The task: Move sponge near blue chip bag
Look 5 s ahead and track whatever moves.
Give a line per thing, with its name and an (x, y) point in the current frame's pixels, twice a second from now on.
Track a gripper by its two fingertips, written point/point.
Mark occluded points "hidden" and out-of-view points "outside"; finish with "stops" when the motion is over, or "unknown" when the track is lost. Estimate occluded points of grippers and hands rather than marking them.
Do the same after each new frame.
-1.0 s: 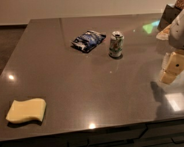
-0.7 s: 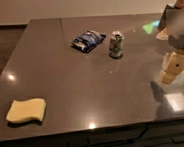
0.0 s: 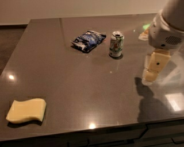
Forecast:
yellow sponge: (26, 111) (26, 111) (26, 111) (26, 111) (26, 111) (26, 111) (26, 111) (26, 111) (26, 111) (25, 110) (22, 108)
robot gripper: (147, 84)/(141, 38) (127, 86)/(120, 41) (111, 93)/(104, 48) (96, 102)/(92, 56) (81, 111)/(80, 65) (67, 119)/(68, 73) (57, 125)/(58, 78) (51, 128)/(53, 82) (46, 130)/(49, 84) (44, 127)/(46, 87) (39, 118)/(41, 93)

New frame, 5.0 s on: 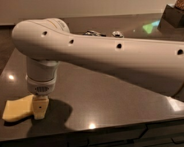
yellow sponge: (22, 108) (22, 108) (29, 98) (38, 80) (51, 66) (63, 56) (72, 51) (75, 49) (78, 48) (81, 48) (82, 52)
robot gripper: (39, 118)/(41, 93) (39, 113)/(40, 97) (44, 102)/(45, 90) (51, 86)/(52, 73) (63, 72)/(63, 61) (74, 63)/(74, 52) (83, 56)/(83, 46) (86, 54)/(85, 45) (88, 53)/(87, 44) (90, 53)/(89, 44) (90, 57)/(90, 41)

